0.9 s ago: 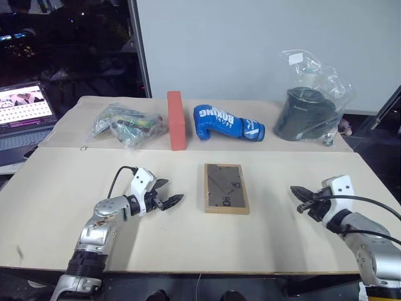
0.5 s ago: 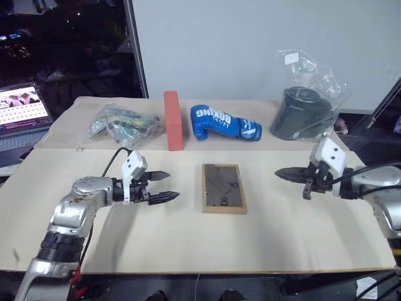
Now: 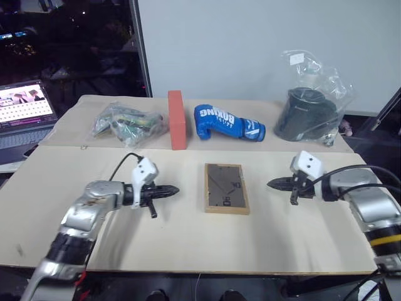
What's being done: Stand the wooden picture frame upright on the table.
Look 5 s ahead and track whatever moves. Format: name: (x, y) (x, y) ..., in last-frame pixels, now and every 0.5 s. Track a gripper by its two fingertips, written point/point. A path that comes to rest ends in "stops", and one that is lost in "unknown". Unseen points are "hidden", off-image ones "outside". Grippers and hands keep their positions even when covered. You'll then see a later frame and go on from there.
wooden picture frame: (226, 188) (221, 189) (210, 212) (207, 216) (207, 215) (205, 215) (204, 215) (205, 211) (205, 202) (210, 200) (211, 199)
left gripper: (180, 191)/(179, 189) (200, 188)/(200, 186) (190, 212)/(190, 210) (184, 217)/(183, 216) (175, 220)/(174, 220) (183, 219)/(180, 221) (196, 222)/(192, 224) (202, 218)/(199, 220) (202, 209)/(199, 211) (207, 208)/(203, 210) (207, 207)/(204, 209)
right gripper: (267, 184)/(268, 183) (240, 186)/(241, 184) (230, 213)/(231, 212) (231, 220)/(232, 218) (234, 219)/(234, 218) (232, 219)/(233, 218) (226, 219)/(226, 218) (232, 203)/(233, 201) (232, 190)/(237, 180) (207, 209)/(210, 190) (207, 213)/(209, 191)

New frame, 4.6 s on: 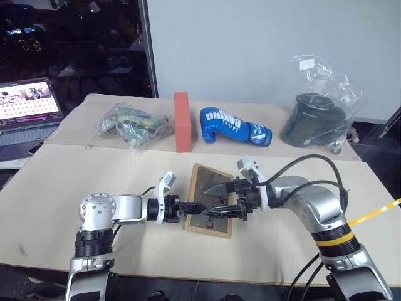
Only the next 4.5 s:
wooden picture frame: (211, 200) (211, 199) (211, 198) (213, 196) (216, 192) (219, 188) (221, 186) (224, 173) (229, 167) (229, 166)
left gripper: (207, 208)/(204, 210) (207, 207)/(204, 209) (207, 205)/(204, 207) (208, 203)/(205, 205) (210, 197)/(206, 199) (212, 191)/(208, 193) (192, 181)/(186, 181) (169, 171)/(158, 161) (169, 181)/(157, 167) (167, 190)/(154, 171)
right gripper: (202, 213)/(204, 193) (208, 213)/(211, 190) (214, 214)/(217, 188) (221, 208)/(223, 186) (232, 176)/(231, 179) (240, 147)/(238, 170) (240, 152)/(239, 167) (238, 157)/(241, 168) (233, 176)/(236, 179) (225, 196)/(230, 191)

